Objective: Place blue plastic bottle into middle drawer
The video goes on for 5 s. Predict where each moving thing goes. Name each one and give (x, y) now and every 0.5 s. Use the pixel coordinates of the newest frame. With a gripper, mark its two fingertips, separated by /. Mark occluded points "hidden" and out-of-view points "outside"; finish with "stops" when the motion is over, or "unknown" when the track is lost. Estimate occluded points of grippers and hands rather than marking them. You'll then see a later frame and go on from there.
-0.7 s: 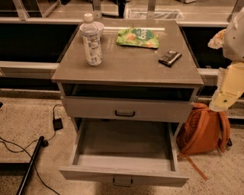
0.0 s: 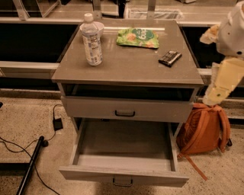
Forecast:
clear plastic bottle: (92, 41) (92, 41) (92, 41) (92, 41) (92, 41) (92, 41) (91, 41) (89, 41) (88, 41) (88, 35) (96, 39)
robot gripper: (210, 103)/(201, 40) (155, 74)/(148, 24) (107, 50)/(106, 6) (105, 47)/(105, 4) (103, 47)/(108, 4) (94, 52)/(105, 14) (88, 51)/(99, 21) (83, 47)/(91, 27) (78, 43)/(84, 32) (79, 44)/(85, 27) (87, 52)/(91, 29)

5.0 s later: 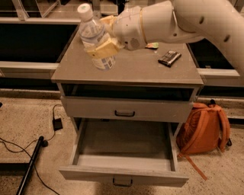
clear plastic bottle: (96, 39) (103, 48) (106, 67) (106, 90) (107, 113) (107, 119) (108, 135) (109, 147) (109, 151) stops
robot gripper: (87, 52)/(91, 29) (94, 61)/(100, 37) (98, 78)/(102, 56) (99, 100)/(103, 80) (101, 122)/(103, 104) (101, 127)/(104, 109) (102, 142)/(105, 126) (104, 153)/(106, 138) (104, 156)/(106, 142) (106, 158)/(107, 140) (110, 164)/(110, 133)

